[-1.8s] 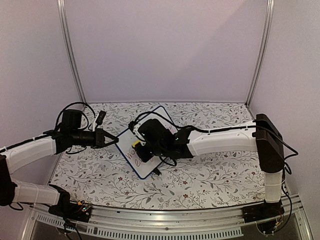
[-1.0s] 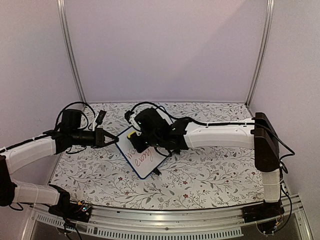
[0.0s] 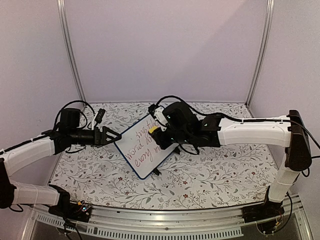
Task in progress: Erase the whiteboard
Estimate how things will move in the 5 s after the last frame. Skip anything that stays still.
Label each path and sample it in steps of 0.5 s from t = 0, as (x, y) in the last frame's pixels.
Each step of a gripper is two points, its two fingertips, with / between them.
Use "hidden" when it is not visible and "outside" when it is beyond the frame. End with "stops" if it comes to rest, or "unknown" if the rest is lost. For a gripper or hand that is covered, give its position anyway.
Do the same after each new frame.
yellow and black eraser: (157, 135) (155, 137) (153, 138) (147, 137) (146, 142) (146, 144) (146, 145) (147, 145) (147, 146) (145, 144) (144, 142)
robot's left gripper: (115, 139)/(121, 137) (116, 120)/(125, 116) (120, 127)/(125, 124) (124, 129)/(129, 128) (127, 132)/(130, 131) (129, 133)/(130, 133) (130, 133)/(131, 133) (133, 135)/(133, 135) stops
robot's right gripper: (153, 135)/(157, 132) (154, 140)/(158, 137) (152, 140)/(156, 137) (144, 137)/(148, 134) (143, 142)/(148, 140) (144, 144)/(148, 141) (146, 143)/(150, 140) (145, 144)/(149, 142) (145, 147)/(149, 144) (143, 144)/(147, 142) (142, 140)/(146, 138)

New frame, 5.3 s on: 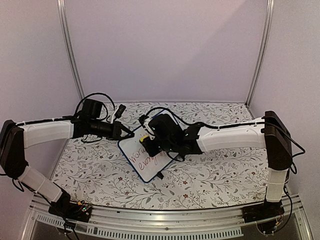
yellow and black eraser: (146, 143) (147, 143) (147, 143) (147, 142) (144, 136) (151, 145) (149, 135) (151, 138) (155, 144) (151, 137) (156, 140)
robot's right gripper: (144, 143)/(148, 141) (145, 143)/(149, 141) (146, 143)/(150, 141) (145, 142)/(150, 139) (142, 135)/(146, 133) (149, 145)/(153, 142) (146, 133)/(150, 131) (150, 139)/(154, 136) (154, 144)/(158, 142) (149, 135)/(153, 133) (151, 134)/(155, 132)

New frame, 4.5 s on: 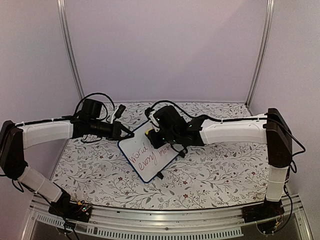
yellow and black eraser: (151, 136) (155, 140) (159, 141) (156, 134) (158, 134) (158, 133) (156, 127) (163, 136) (158, 130) (161, 135) (159, 130)
robot's right gripper: (149, 136)/(154, 134) (150, 133)/(154, 131) (157, 141)/(161, 139) (151, 127)/(156, 125) (158, 136)/(163, 134) (156, 130)/(160, 128) (155, 129)/(160, 127) (161, 136)/(165, 134) (156, 130)/(160, 128) (161, 138)/(165, 137) (156, 125)/(161, 123)

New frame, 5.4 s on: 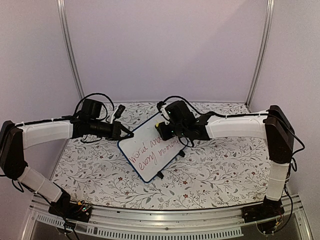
yellow and black eraser: (161, 130) (163, 133) (159, 127) (164, 134) (162, 125) (166, 131) (164, 128) (163, 127) (165, 128) (167, 128) (172, 134)
robot's right gripper: (159, 129)/(163, 128) (162, 133)/(166, 131) (158, 126)/(162, 124) (163, 134)/(167, 132) (161, 124)/(165, 122) (166, 133)/(170, 131) (164, 129)/(168, 127) (161, 125)/(165, 124) (165, 130)/(169, 129) (163, 121)/(167, 119) (171, 135)/(175, 134)

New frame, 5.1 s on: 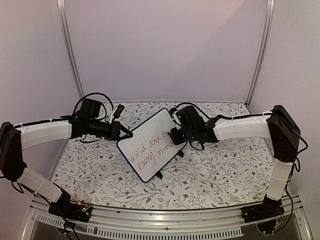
yellow and black eraser: (173, 136) (164, 123) (167, 128) (165, 122) (170, 128) (170, 125) (169, 125) (164, 131) (150, 144) (146, 143) (172, 116)
robot's right gripper: (171, 135)/(175, 134) (162, 123)/(166, 121) (166, 130)/(170, 129) (162, 120)/(167, 118) (169, 126)/(173, 125) (169, 125)/(174, 124) (166, 122)/(170, 121) (162, 131)/(166, 129) (145, 146)/(149, 144) (140, 144)/(144, 142) (173, 112)/(177, 112)

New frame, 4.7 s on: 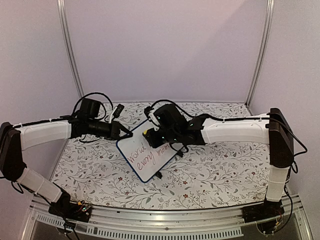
yellow and black eraser: (149, 137) (179, 112) (170, 124) (157, 131) (141, 143) (143, 145) (155, 134) (158, 134) (149, 143) (140, 153) (134, 154)
robot's left gripper: (131, 135)/(132, 135) (131, 134)/(133, 133) (132, 134)/(132, 134) (131, 134)/(131, 134) (131, 134)/(131, 134) (129, 133)/(133, 133) (119, 128)/(126, 127) (117, 140)/(123, 140) (119, 141)/(122, 141) stops
robot's right gripper: (147, 136)/(152, 134) (175, 111)/(180, 111) (168, 122)/(172, 122) (154, 130)/(158, 130) (135, 147)/(140, 146) (141, 144)/(145, 142) (156, 131)/(161, 130) (155, 135)/(160, 134) (143, 144)/(147, 141) (134, 153)/(137, 149) (128, 156)/(131, 152)

